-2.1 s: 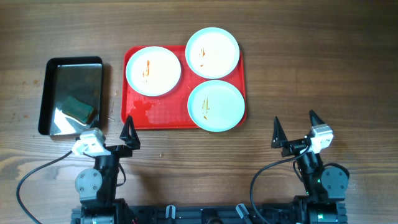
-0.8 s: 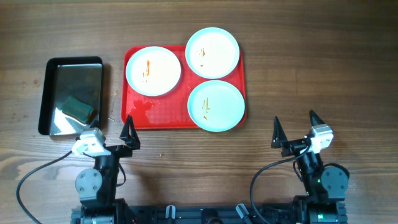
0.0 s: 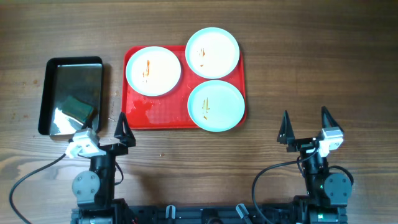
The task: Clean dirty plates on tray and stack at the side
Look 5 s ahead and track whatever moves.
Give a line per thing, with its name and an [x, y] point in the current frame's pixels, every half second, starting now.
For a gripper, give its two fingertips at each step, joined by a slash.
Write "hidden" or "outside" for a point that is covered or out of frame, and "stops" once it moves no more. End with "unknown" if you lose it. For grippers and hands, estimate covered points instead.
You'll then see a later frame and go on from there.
green and yellow sponge: [77, 110] hidden [77, 110] [77, 110] [78, 110] [81, 111] [86, 103] [88, 73] [125, 63] [150, 78] [151, 83]
light blue plate: [153, 71] [153, 71] [153, 71] [153, 71] [153, 71] [153, 71] [153, 71] [153, 71] [153, 72] [154, 79] [153, 79]
robot's left gripper: [90, 120]/[121, 114] [73, 96]/[108, 86] [94, 72]/[125, 58] [93, 91]/[112, 72] [63, 119]/[79, 97] [77, 111]/[84, 103] [83, 110]/[83, 110] [83, 62]/[83, 62] [122, 50]/[122, 50] [143, 74]/[143, 74] [144, 76]/[144, 76]
robot's right gripper: [286, 111]/[322, 107] [291, 80]/[331, 71] [264, 44]/[292, 39] [211, 45]/[239, 41] [174, 53]/[200, 47] [173, 54]/[198, 48] [173, 56]/[196, 50] [170, 62]/[183, 60] [178, 74]/[181, 74] [180, 78]/[181, 78] [177, 79]/[177, 79]

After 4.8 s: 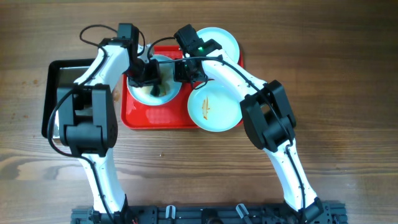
green and yellow sponge: [158, 89] [143, 77] [165, 93] [159, 82] [153, 70] [154, 95] [150, 89] [140, 84] [123, 84] [106, 83] [98, 84]
robot's left gripper: [160, 83]/[160, 83] [137, 68]/[137, 68] [167, 87]/[167, 87] [137, 81]/[137, 81] [152, 63]/[152, 63] [156, 89]/[156, 89] [152, 83]/[152, 83] [139, 73]/[139, 73] [125, 66]/[125, 66] [99, 77]/[99, 77] [91, 78]/[92, 78]
robot's right gripper: [180, 78]/[180, 78] [177, 79]/[177, 79] [180, 78]/[180, 78] [177, 80]/[177, 80] [180, 77]/[180, 77] [178, 79]/[179, 79] [177, 78]/[177, 78] [177, 78]/[177, 78] [176, 78]/[180, 78] [165, 70]/[181, 67] [176, 74]/[177, 73]

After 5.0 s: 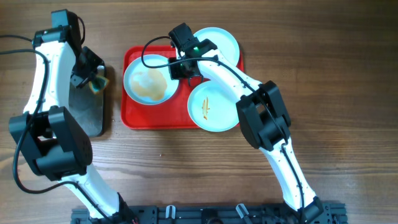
green and yellow sponge: [98, 84] [93, 86] [93, 86] [94, 86] [121, 81] [139, 78] stops
light blue plate: [151, 79] [162, 57] [167, 42] [180, 49] [247, 50] [285, 65] [284, 75] stops
pale green plate: [216, 106] [216, 106] [216, 106] [216, 106] [216, 106] [216, 106] [216, 106] [216, 106] [217, 108] [188, 94] [170, 94]
robot's left gripper: [91, 78]/[92, 78] [86, 79]/[86, 79] [86, 80]/[86, 80] [86, 80]/[86, 80] [124, 72]/[124, 72] [135, 70]/[135, 69] stops
robot's right gripper: [176, 74]/[177, 73] [188, 48]/[188, 48] [187, 43]/[187, 43] [184, 59]/[184, 59] [311, 37]/[311, 37] [309, 84]/[309, 84] [271, 63]/[284, 67] [237, 107]/[248, 109] [244, 112]/[246, 112] [222, 94]/[222, 94] [192, 93]/[199, 93]

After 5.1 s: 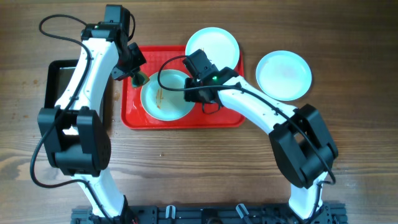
green and yellow sponge: [139, 78] [143, 86] [147, 94] [154, 93] [158, 82] [157, 81] [161, 86] [165, 90] [157, 79] [135, 67] [134, 70]
pale green plate: [168, 95] [167, 93] [166, 92] [165, 89] [163, 85] [160, 85] [159, 89] [158, 92] [158, 92] [161, 86] [180, 68]
robot's left gripper: [134, 71]/[135, 71] [135, 70]/[135, 70] [142, 77]/[142, 77] [153, 90]/[153, 90] [157, 70]/[157, 70] [155, 81]/[155, 80] [161, 85]/[161, 85] [152, 92]/[152, 92] [152, 64]/[152, 64] [133, 59]/[133, 58] [131, 62]/[131, 61]
robot's right gripper: [188, 93]/[199, 94] [192, 93]/[197, 93] [190, 93]/[191, 93] [190, 92]/[190, 92] [190, 90]/[190, 90] [188, 91]/[188, 91] [188, 91]/[188, 91] [185, 92]/[186, 93] [185, 92]/[186, 92] [182, 90]/[183, 90] [212, 61]/[212, 61]

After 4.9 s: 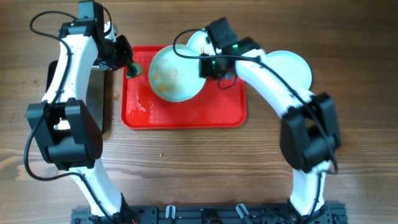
pale green plate: [177, 73] [193, 51] [198, 44] [239, 55] [257, 63] [274, 70] [284, 75] stops
light blue plate: [212, 53] [212, 53] [212, 53] [212, 53] [212, 53] [212, 53] [206, 59] [191, 74] [179, 86] [182, 87] [180, 82]
robot's right gripper: [206, 70]/[206, 70] [220, 56]/[221, 56] [216, 52]/[216, 52] [276, 53]/[276, 53] [312, 81]/[313, 82] [252, 36]/[269, 42] [227, 70]/[233, 74] [197, 96]/[205, 98] [201, 67]/[211, 59] [201, 74]/[207, 69] [211, 85]/[212, 85]

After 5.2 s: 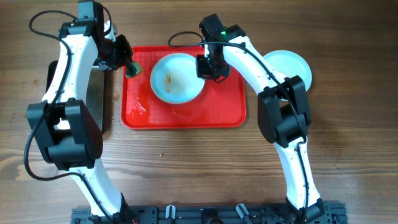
green and yellow sponge: [133, 69] [142, 69] [159, 78] [163, 89] [158, 73] [163, 75] [168, 80] [172, 86] [155, 91] [149, 85] [147, 76]
light blue plate: [177, 78] [170, 77] [171, 77] [170, 78] [167, 72] [167, 78] [166, 80] [165, 78] [163, 86] [162, 85] [162, 81]
robot's left gripper: [131, 61]/[131, 61] [139, 61]/[140, 61] [160, 68]/[160, 68] [168, 84]/[168, 84] [152, 67]/[152, 67] [178, 66]/[178, 66] [159, 79]/[159, 79] [173, 87]/[173, 87] [147, 81]/[147, 81] [162, 69]/[163, 69] [156, 76]/[156, 76]
robot's right gripper: [203, 77]/[203, 77] [196, 81]/[197, 81] [196, 80]/[196, 80] [196, 80]/[196, 80] [193, 79]/[193, 80] [196, 79]/[197, 79] [193, 82]/[193, 82] [189, 84]/[189, 84] stops

